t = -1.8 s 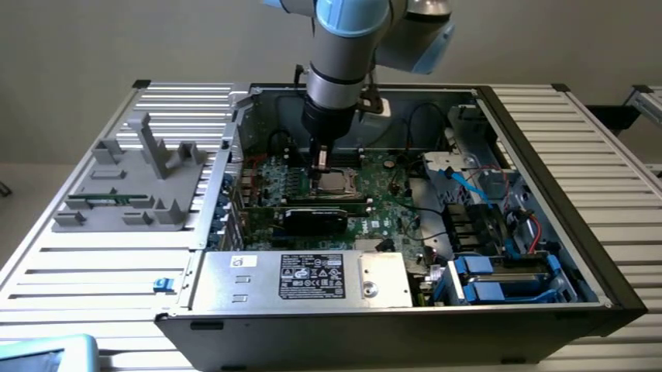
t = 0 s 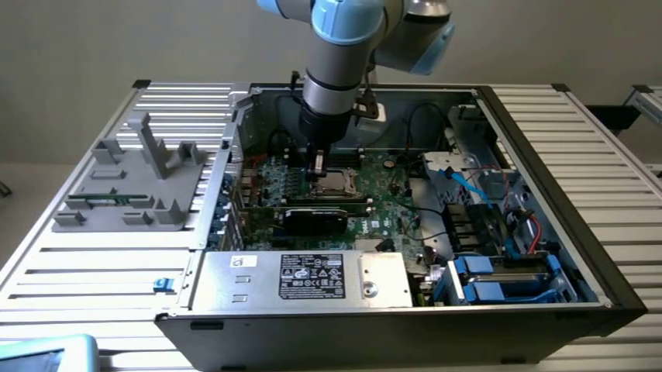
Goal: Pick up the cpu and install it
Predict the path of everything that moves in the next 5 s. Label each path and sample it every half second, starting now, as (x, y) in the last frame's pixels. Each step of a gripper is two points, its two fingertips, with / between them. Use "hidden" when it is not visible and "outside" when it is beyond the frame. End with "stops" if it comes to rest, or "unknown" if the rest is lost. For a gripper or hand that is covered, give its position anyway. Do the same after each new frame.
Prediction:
gripper: (311, 180)/(311, 179) (308, 180)/(308, 179) (300, 176)/(301, 176) (293, 167)/(293, 167) (289, 158)/(289, 157) (287, 148)/(287, 147) (287, 136)/(287, 135) stops

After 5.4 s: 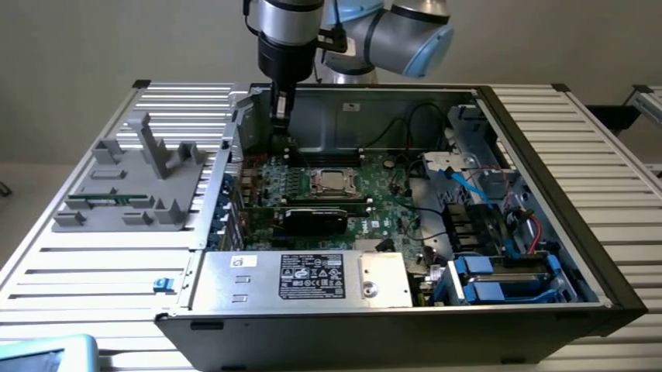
gripper: (280, 133)/(281, 132) (278, 131)/(278, 130) (278, 134)/(278, 133) (278, 138)/(278, 137) (279, 138)/(280, 137) (282, 138)/(282, 137) (284, 138)/(284, 137) (286, 138)/(287, 137) (288, 138)/(289, 137) stops

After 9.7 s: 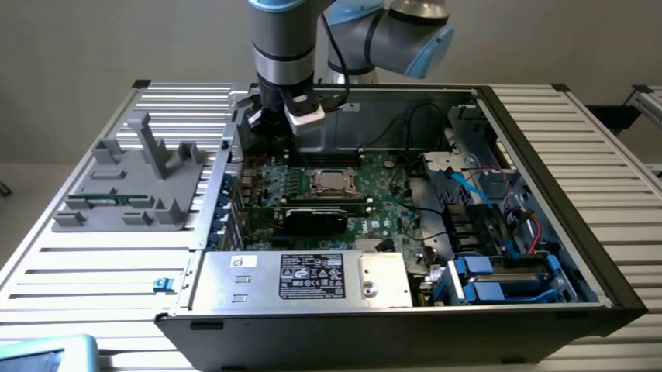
gripper: (288, 145)/(289, 145) (290, 144)/(291, 144) (291, 144)/(292, 144) (293, 143)/(294, 143) (294, 143)/(295, 143) (297, 143)/(298, 143) (299, 144)/(300, 144) stops

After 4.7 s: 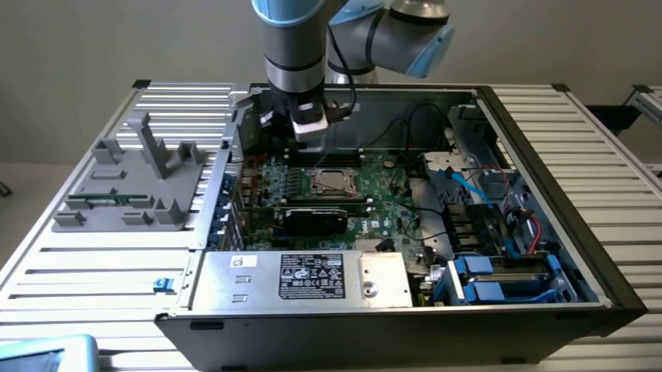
gripper: (301, 145)/(302, 145) (303, 146)/(304, 146) (306, 149)/(307, 148) (309, 150)/(310, 150) (311, 151)/(312, 151) stops

